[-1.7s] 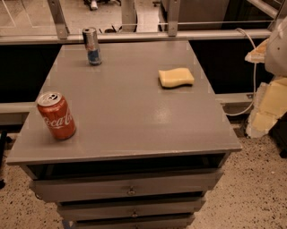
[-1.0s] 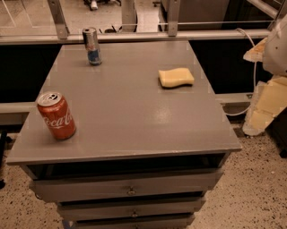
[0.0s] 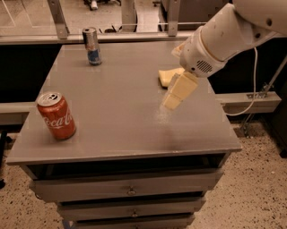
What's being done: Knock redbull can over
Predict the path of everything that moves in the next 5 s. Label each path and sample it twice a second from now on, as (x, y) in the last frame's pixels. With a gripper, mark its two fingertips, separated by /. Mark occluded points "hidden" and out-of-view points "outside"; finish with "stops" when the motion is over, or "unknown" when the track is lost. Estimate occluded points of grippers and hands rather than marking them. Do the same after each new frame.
robot gripper with yellow fingers: (164, 110)/(173, 52) (162, 109)/(172, 52) (149, 101)/(161, 48) (130, 90)/(144, 43) (118, 81)/(135, 39) (107, 74)/(127, 37) (94, 67)/(116, 36) (83, 61)/(106, 34) (80, 57)/(99, 36) (82, 53)/(94, 39) (83, 49)/(89, 42)

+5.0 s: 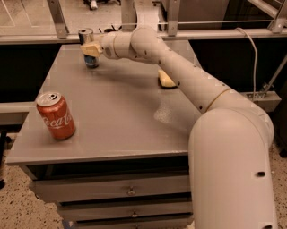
blue and silver Red Bull can: (89, 48) (103, 40) (122, 40) (139, 46) (145, 56) (135, 73) (125, 82) (116, 87) (111, 92) (111, 96) (111, 96)
robot gripper with yellow fingers: (83, 49)/(89, 42) (97, 42)/(103, 35) (117, 43)/(122, 34) (134, 50)/(137, 39) (141, 62)/(141, 48) (134, 80)/(132, 65) (124, 90)/(120, 74) (114, 95)/(110, 79) (109, 101)/(105, 84) (114, 110)/(101, 77) (117, 111)/(101, 72)

